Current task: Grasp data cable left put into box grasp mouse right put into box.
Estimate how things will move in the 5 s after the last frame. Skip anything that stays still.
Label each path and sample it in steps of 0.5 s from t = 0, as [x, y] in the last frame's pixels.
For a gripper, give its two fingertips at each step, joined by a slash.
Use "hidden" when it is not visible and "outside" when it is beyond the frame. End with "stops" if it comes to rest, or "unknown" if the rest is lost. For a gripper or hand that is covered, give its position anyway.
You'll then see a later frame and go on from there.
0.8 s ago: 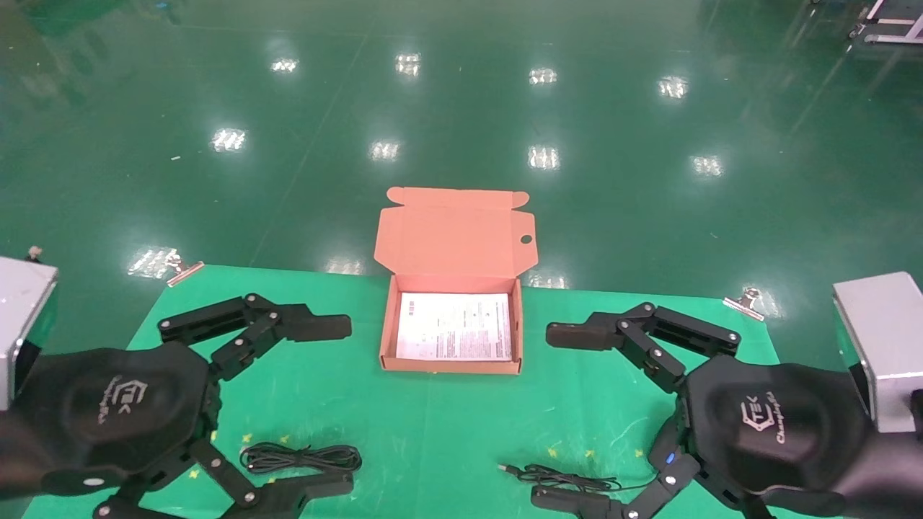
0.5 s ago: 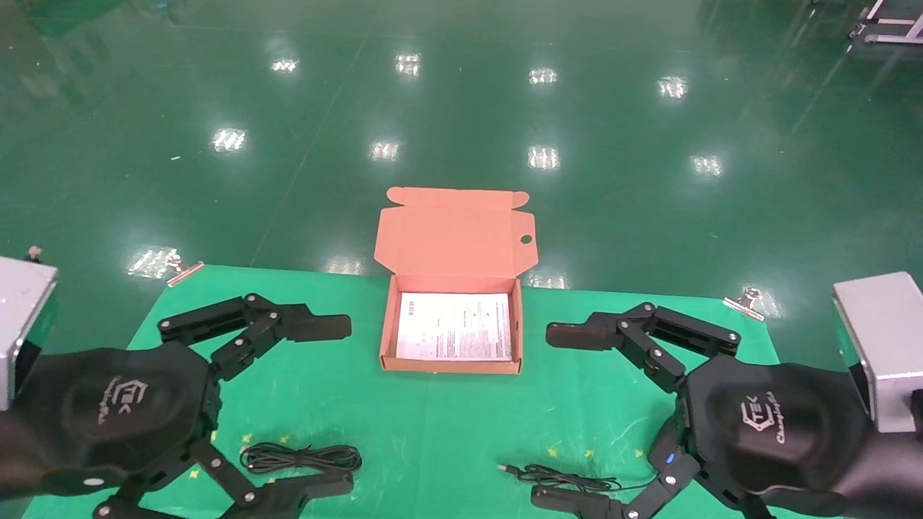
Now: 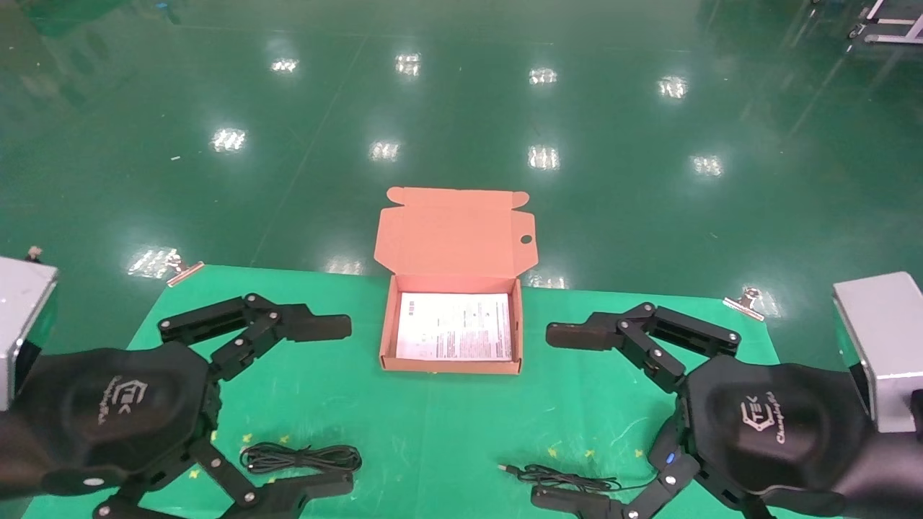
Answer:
coiled black data cable: [300, 458] [300, 458] [300, 458] [300, 458] [300, 458] [300, 458] [300, 458] [300, 458] [301, 458] [299, 454] [299, 388]
black wired mouse: [660, 458] [660, 458] [660, 458] [660, 458] [660, 458] [660, 458] [660, 458] [660, 458] [660, 458] [659, 457] [616, 393]
robot's left gripper: [337, 465]/[338, 339] [350, 478]/[355, 366] outside/[344, 432] [285, 517]/[308, 444] [291, 510]/[303, 445] [293, 501]/[298, 442] [288, 499]/[293, 443] [288, 496]/[293, 446] [292, 488]/[295, 456] [294, 475]/[295, 463] [290, 388]/[291, 380]
robot's right gripper: [560, 472]/[564, 353] [554, 511]/[546, 397] [614, 510]/[578, 428] [646, 498]/[606, 433] [633, 503]/[602, 440] [607, 510]/[584, 449] [601, 511]/[579, 452] [599, 510]/[579, 455] [594, 502]/[580, 464] [588, 488]/[583, 473] [588, 368]/[587, 365]

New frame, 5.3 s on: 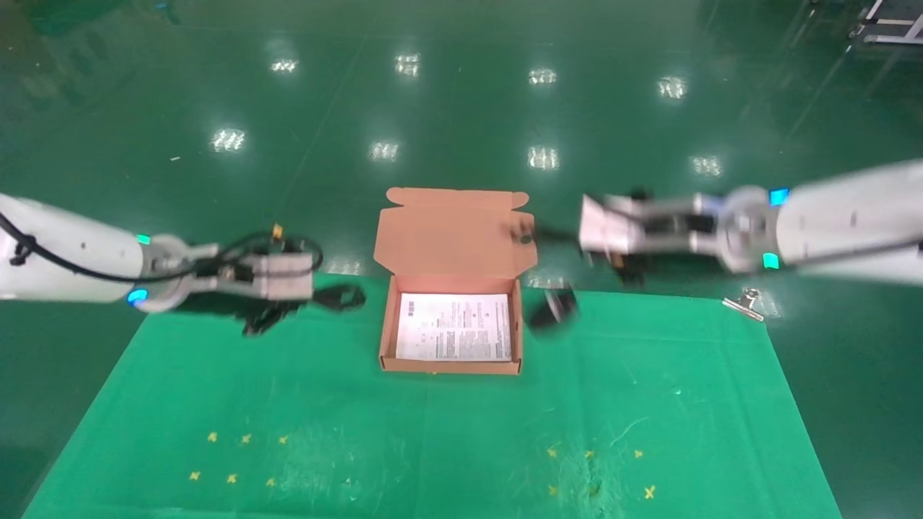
coiled black data cable: [307, 298] [337, 186] [335, 182] [281, 200] [238, 215] [238, 215] [257, 220] [346, 244] [433, 293] [450, 313] [464, 329]
black wired mouse: [554, 298] [503, 189] [453, 173] [449, 235] [439, 293] [415, 329] [429, 338] [437, 339] stops
robot's left gripper: [302, 303]/[302, 295] [321, 209]/[321, 201] [305, 200]/[304, 192] [238, 225]/[237, 216] [213, 232]/[212, 223] [213, 232]/[212, 224] [243, 240]/[243, 231] [344, 262]/[344, 255] [420, 293]/[421, 286] [440, 311]/[441, 304] [435, 296]/[436, 284]
robot's right gripper: [560, 241]/[560, 238] [475, 113]/[476, 110] [440, 115]/[440, 111] [430, 181]/[430, 177] [406, 246]/[406, 243] [434, 291]/[435, 289] [456, 303]/[457, 299] [512, 269]/[518, 256] [570, 261]/[584, 226] [580, 271]/[600, 221] [582, 259]/[603, 205]

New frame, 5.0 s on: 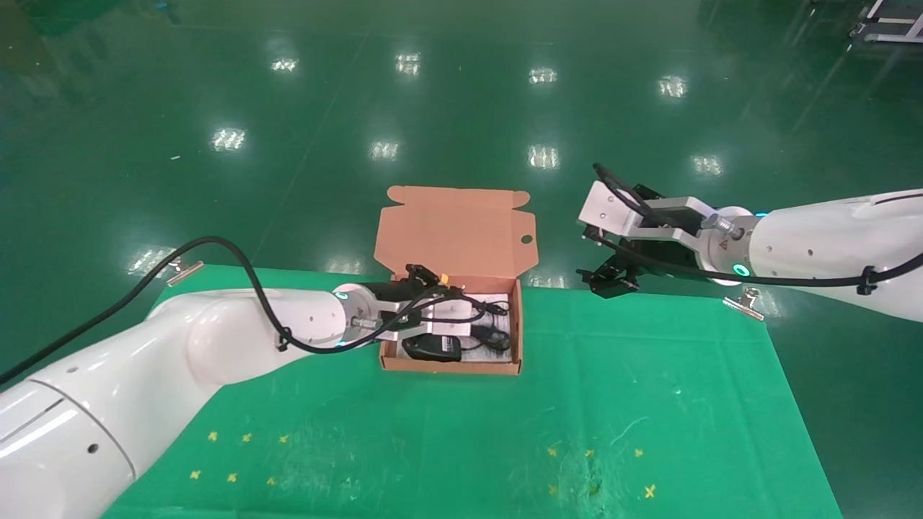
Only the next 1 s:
robot's left gripper: [435, 296]/[436, 284] [404, 232]/[399, 201] [410, 288]/[392, 242]
robot's right gripper: [582, 259]/[603, 205] [599, 240]/[616, 181] [565, 316]/[585, 260]

